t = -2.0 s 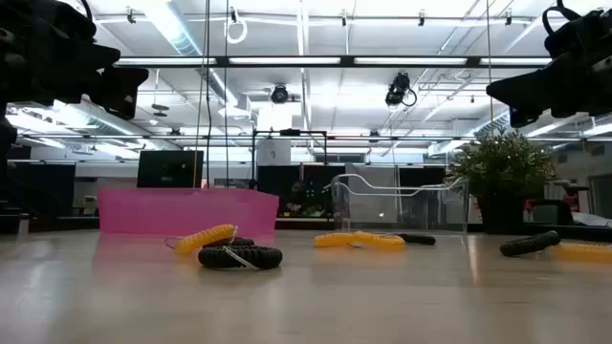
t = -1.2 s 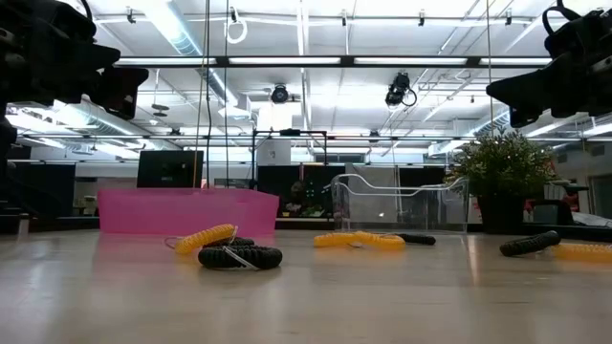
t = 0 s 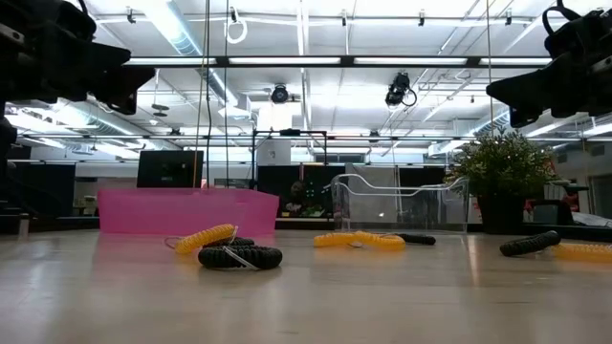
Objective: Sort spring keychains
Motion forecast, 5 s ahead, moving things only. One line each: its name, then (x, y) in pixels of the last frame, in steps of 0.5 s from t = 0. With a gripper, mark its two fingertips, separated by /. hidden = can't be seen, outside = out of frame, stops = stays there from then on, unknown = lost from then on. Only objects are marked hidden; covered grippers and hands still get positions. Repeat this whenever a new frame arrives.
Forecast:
robot's left gripper: (154, 75)/(131, 59) (168, 63)/(156, 42) (154, 16)/outside outside outside outside outside outside outside (230, 8)/outside outside
robot's right gripper: (489, 91)/(486, 93) (488, 70)/(485, 73) (487, 33)/(485, 39) (485, 7)/(483, 12) outside outside outside (467, 81)/(463, 100) (571, 115)/(560, 133) outside outside

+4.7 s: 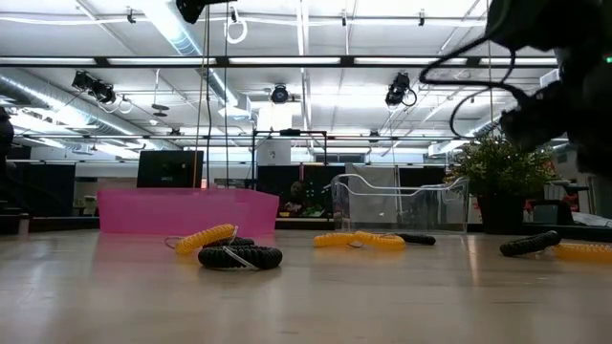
yellow spring keychain: (583, 252) (583, 252) (583, 252) (590, 247) (580, 225) (505, 134) (430, 43) (387, 110) (378, 164) (372, 200) (370, 216)
robot's right gripper: outside outside outside outside outside (547, 67)/(547, 67) (432, 33)/(432, 33) (389, 101)/(389, 101) (379, 156)/(379, 156) (377, 189)/(377, 189) (375, 204)/(375, 204)

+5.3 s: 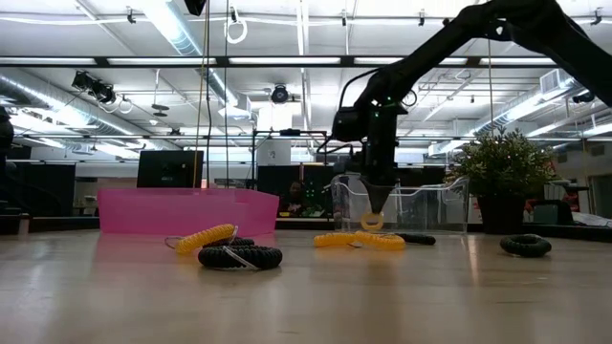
robot's right gripper: (376, 212)/(376, 212) (375, 213)/(380, 213) (375, 172)/(392, 175) (396, 91)/(412, 101) (436, 39)/(441, 57) (515, 74)/(503, 92) (545, 166)/(539, 177) (530, 210)/(532, 219) (528, 239)/(537, 247) (524, 243)/(525, 244) (526, 218)/(526, 218)

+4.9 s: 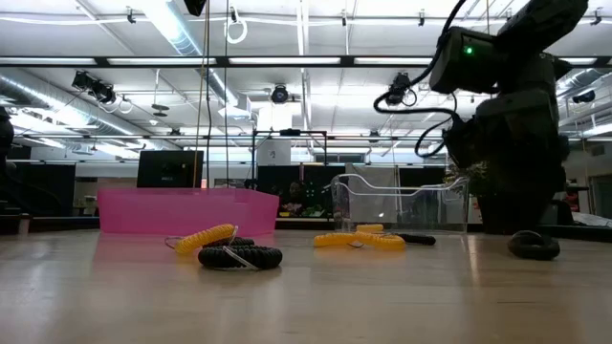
black spring keychain: (534, 246) (532, 246) (532, 247) (533, 247) (527, 240) (490, 196) (373, 46) (329, 3) hidden hidden (318, 1)
robot's right gripper: (526, 227)/(526, 227) (520, 208)/(523, 215) (527, 224)/(536, 240) (517, 230)/(525, 244) (531, 230)/(532, 231) (496, 190)/(496, 190) (381, 38)/(381, 38) outside outside outside outside

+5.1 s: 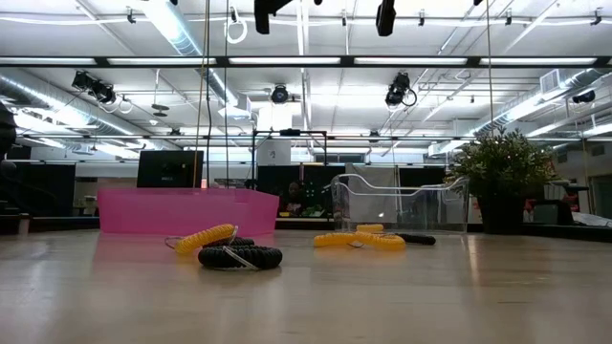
black spring keychain: (318, 1) (318, 0) (321, 1) (320, 2) (296, 8) (246, 52) (191, 106) (170, 156) hidden hidden hidden
robot's left gripper: outside outside outside outside outside (240, 52)/(240, 52) (192, 104)/(192, 104) (184, 144)/(184, 144) (192, 183)/(192, 183) (189, 202)/(189, 202) (176, 215)/(176, 215)
robot's right gripper: outside outside outside outside outside outside/(351, 15) (348, 10)/(350, 23) (350, 18)/(352, 30) (350, 24)/(353, 37) stops

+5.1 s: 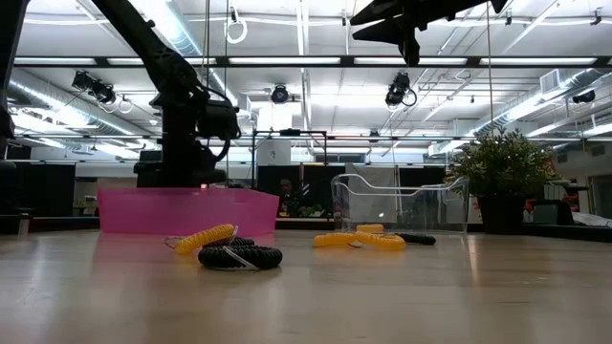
robot's left gripper: (178, 215)/(178, 215) (181, 214)/(181, 214) (182, 215)/(182, 215) (180, 220)/(180, 220) (181, 222)/(184, 222) (177, 220)/(190, 222) (197, 187)/(216, 182) (260, 89)/(266, 78) (279, 13)/(279, 12) outside outside
robot's right gripper: (350, 24)/(353, 37) (350, 24)/(353, 37) (350, 24)/(353, 37) (350, 25)/(353, 37) (350, 25)/(353, 37) (350, 25)/(353, 37) (350, 25)/(353, 37) (350, 24)/(353, 36) (349, 12)/(350, 26) (364, 12)/(365, 27) (395, 10)/(397, 27)

